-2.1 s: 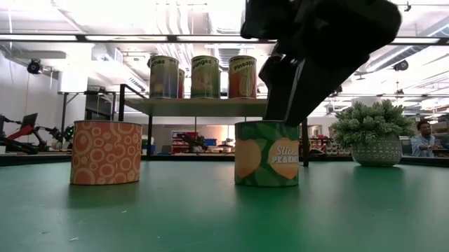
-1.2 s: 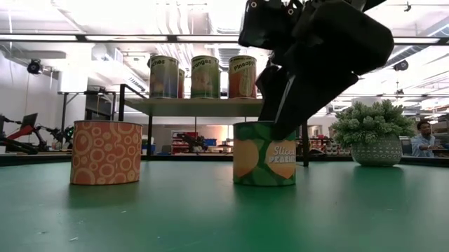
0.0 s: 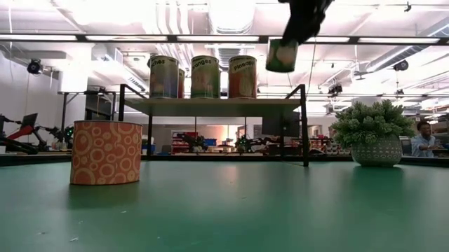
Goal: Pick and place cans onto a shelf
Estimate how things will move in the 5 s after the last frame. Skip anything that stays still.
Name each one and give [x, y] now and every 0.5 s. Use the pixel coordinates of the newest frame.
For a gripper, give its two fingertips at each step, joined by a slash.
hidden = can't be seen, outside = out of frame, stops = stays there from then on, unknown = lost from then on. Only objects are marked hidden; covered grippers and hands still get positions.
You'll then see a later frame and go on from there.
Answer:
green sliced peaches can: [282, 55] [279, 81] [275, 90] [274, 94] stops
orange and white Saucy O's can: [106, 153] [106, 153] [106, 153] [106, 153] [106, 153] [106, 153] [106, 153] [106, 153] [106, 153] [106, 153] [151, 153]
robot's left gripper: outside outside outside outside outside outside outside outside [142, 38]/[139, 14] [33, 110]/outside [136, 139]/[136, 139]
robot's right gripper: [283, 44]/[285, 52] [278, 74]/[282, 78] [274, 87]/[277, 88] [273, 83]/[278, 86] [283, 59]/[286, 64] [271, 71]/[271, 71] [269, 92]/[269, 92] [270, 90]/[270, 90] [271, 40]/[271, 41] [285, 13]/[285, 13] [299, 54]/[299, 54]

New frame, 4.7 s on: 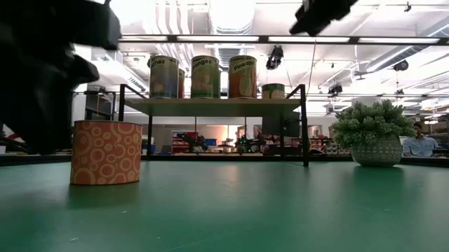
orange and white Saucy O's can: [106, 153] [181, 153] [181, 153] [183, 153] [184, 153] [183, 153] [181, 153] [181, 153] [175, 152] stops
robot's left gripper: [64, 148]/[49, 152] [163, 125]/[163, 125] [144, 147]/[144, 147] [156, 164]/[156, 164] [154, 158]/[154, 158] [155, 157]/[155, 157] [153, 150]/[153, 150] [145, 158]/[145, 158] [147, 151]/[147, 151] [151, 149]/[151, 149] [141, 145]/[141, 145]
robot's right gripper: [293, 30]/[292, 30] [299, 61]/[299, 62] [272, 111]/[272, 111] [221, 133]/[221, 133] [214, 153]/[214, 153] [211, 146]/[211, 146] [220, 153]/[219, 153] [222, 156]/[222, 156] [206, 135]/[202, 138] [182, 169]/[186, 164] [210, 159]/[204, 154]

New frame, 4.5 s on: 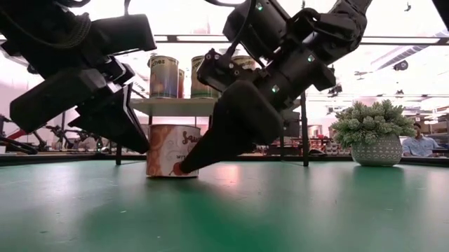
orange and white Saucy O's can: [173, 150] [172, 153] [175, 152] [176, 153] [178, 153] [180, 153] [195, 131] [240, 86] [274, 75] [278, 86] [278, 87]
robot's left gripper: [151, 149]/[151, 149] [141, 145]/[141, 145] [147, 147]/[147, 147] [148, 147]/[148, 147] [151, 145]/[151, 145] [150, 148]/[150, 148] [153, 142]/[153, 142] [152, 73]/[152, 73] [159, 47]/[159, 47] stops
robot's right gripper: [182, 169]/[186, 164] [210, 159]/[204, 154] [196, 141]/[194, 143] [187, 130]/[189, 136] [187, 136]/[190, 139] [179, 146]/[182, 147] [182, 144]/[183, 145] [248, 72]/[242, 78] [278, 69]/[279, 72] [279, 85]/[281, 87] [279, 79]/[282, 80]

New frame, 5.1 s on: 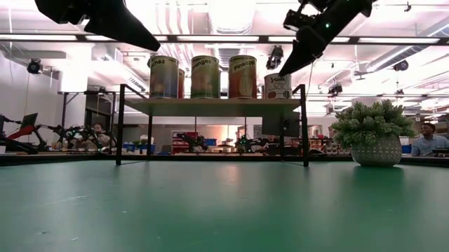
robot's left gripper: [160, 46]/[160, 46] [160, 46]/[160, 46] [161, 43]/[161, 43] [161, 43]/[161, 43] [161, 30]/[161, 30] outside outside [105, 2]/[105, 2] outside outside [199, 28]/[199, 28]
robot's right gripper: [280, 76]/[282, 78] [280, 60]/[281, 64] [273, 81]/[273, 81] [275, 81]/[275, 81] [276, 63]/[276, 63] [292, 5]/[292, 5] [331, 22]/[331, 22] [354, 34]/[354, 34] stops

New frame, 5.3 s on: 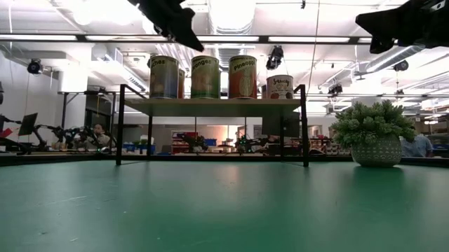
robot's left gripper: [203, 50]/[203, 50] [210, 57]/[210, 57] [211, 59]/[211, 59] [213, 58]/[213, 58] [212, 52]/[212, 52] [208, 49]/[208, 49] [212, 61]/[212, 61] [207, 32]/[207, 32] [129, 13]/[129, 13] [99, 40]/[99, 40] [100, 45]/[100, 45]
robot's right gripper: [353, 36]/[353, 36] [352, 36]/[352, 36] [352, 36]/[352, 36] [352, 36]/[352, 36] [352, 36]/[352, 36] [352, 36]/[352, 36] [352, 36]/[352, 36] [354, 41]/[354, 41] [365, 47]/[365, 47] [368, 53]/[368, 53] [347, 82]/[347, 82]

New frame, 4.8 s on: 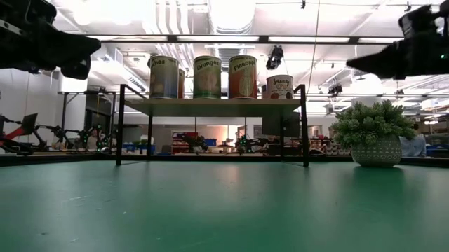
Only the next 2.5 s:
robot's right gripper: [348, 74]/[348, 74] [347, 87]/[347, 87] stops

